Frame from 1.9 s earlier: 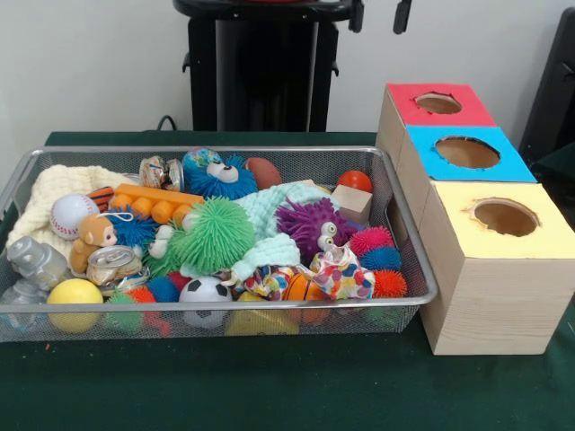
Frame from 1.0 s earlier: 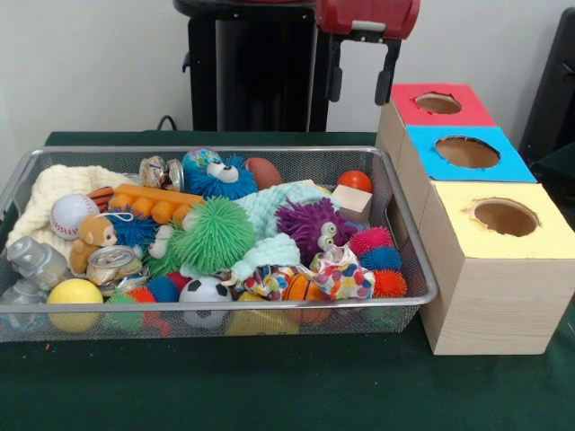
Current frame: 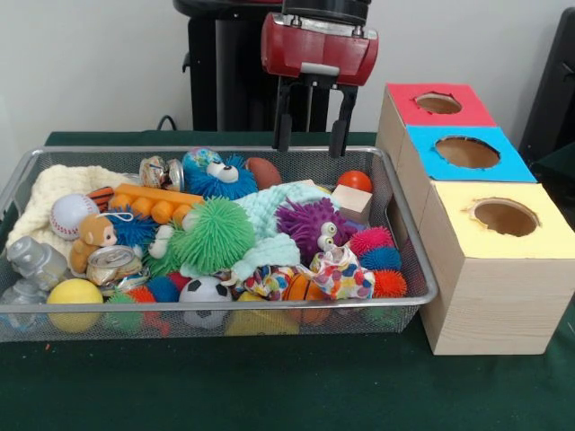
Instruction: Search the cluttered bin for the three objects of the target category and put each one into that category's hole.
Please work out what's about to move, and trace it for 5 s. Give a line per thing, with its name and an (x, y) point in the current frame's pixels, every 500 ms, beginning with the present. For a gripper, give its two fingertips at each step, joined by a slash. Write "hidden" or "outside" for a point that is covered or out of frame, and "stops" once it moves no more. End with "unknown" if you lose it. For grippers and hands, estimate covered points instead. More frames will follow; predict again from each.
gripper: (324, 154)/(284, 150) (324, 185)/(280, 179) (343, 222)/(294, 217) (354, 246)/(305, 241) (353, 267)/(307, 264) (354, 266)/(312, 264) (361, 250)/(321, 250) (361, 252)/(321, 252) (364, 261)/(323, 260) (371, 275)/(329, 274) (369, 287)/(330, 288)

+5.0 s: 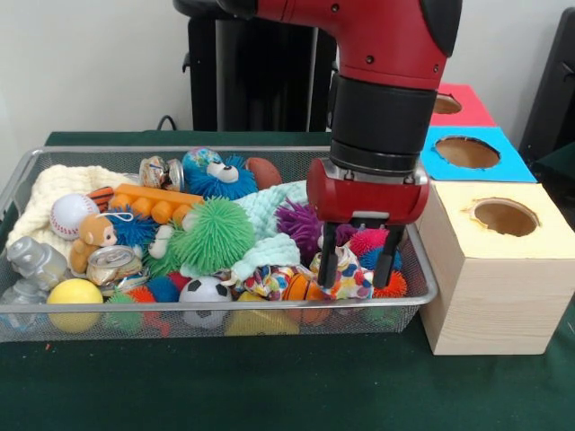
crumpled polka-dot paper: (341, 275) (341, 275) (339, 275) (331, 274) (328, 274) (329, 275) (332, 274) (334, 274) (337, 273) (340, 272) (341, 271)
gripper: (369, 287)/(330, 288) (358, 289)/(322, 290) (339, 289)/(331, 290) (310, 273)/(310, 273) (306, 270)/(306, 270) (307, 272)/(307, 272) (323, 274)/(311, 274) (341, 273)/(305, 274) (342, 272)/(306, 274) (344, 270)/(307, 272) (345, 269)/(310, 270)

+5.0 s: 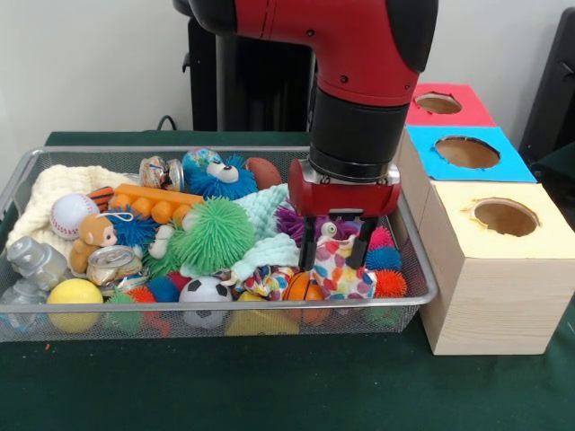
crumpled polka-dot paper: (341, 271) (343, 270) (343, 271) (343, 272) (347, 268) (356, 256) (368, 229) (377, 208) (397, 188) (421, 156) (436, 108)
gripper: (345, 269)/(309, 270) (346, 267)/(311, 269) (347, 268)/(312, 270) (332, 280)/(332, 280) (332, 281)/(332, 281) (353, 248)/(353, 248) (375, 190)/(375, 190) (388, 158)/(388, 158) (422, 123)/(422, 123) (456, 65)/(456, 65) outside

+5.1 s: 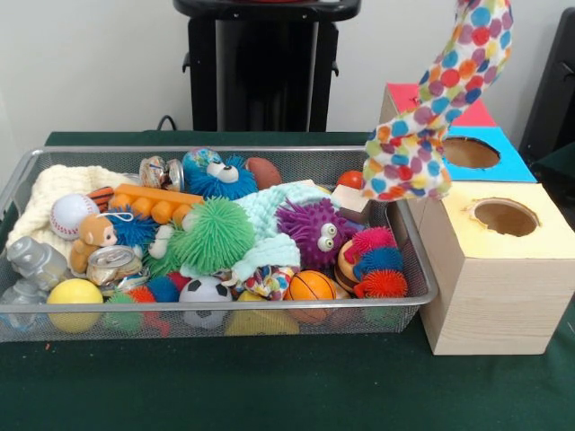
crumpled polka-dot paper: (438, 98) (487, 84) (488, 71) (504, 73) (503, 76) (501, 93) (502, 96) (510, 91) (522, 81) (544, 84) (552, 84)

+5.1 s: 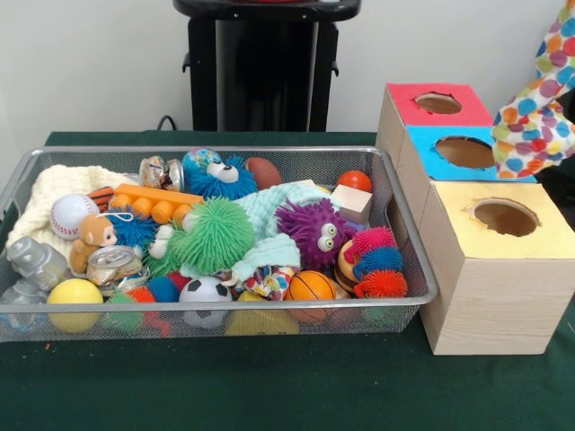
crumpled polka-dot paper: (553, 84) (547, 90) (540, 104) (536, 110) (537, 113) (534, 128) (533, 134) (533, 138) (535, 146) (535, 152) (536, 163)
gripper: outside outside outside outside outside outside (566, 28)/(566, 28) (564, 41)/(564, 41) (547, 65)/(547, 65) (549, 79)/(549, 79) (541, 104)/(541, 104)

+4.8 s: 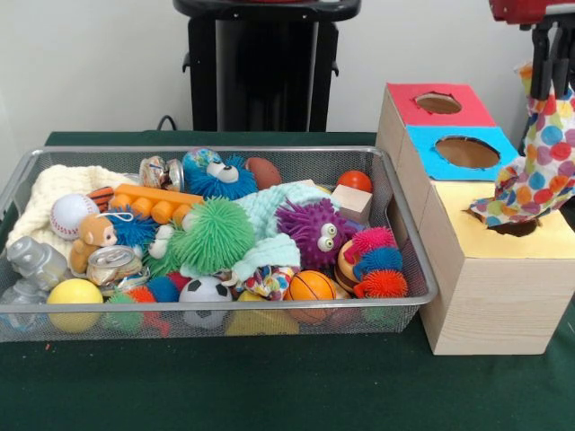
crumpled polka-dot paper: (535, 162) (536, 167) (535, 171) (534, 174) (528, 178) (524, 182) (523, 184) (528, 186) (531, 187) (532, 190) (531, 199)
gripper: (546, 95)/(546, 95) (536, 112)/(536, 112) (530, 121)/(530, 121) (521, 129)/(521, 129) (503, 146)/(503, 146) (493, 162)/(493, 162) (493, 166)/(493, 166) (502, 163)/(502, 163) (508, 159)/(508, 159) (507, 162)/(507, 162) (509, 181)/(509, 181)

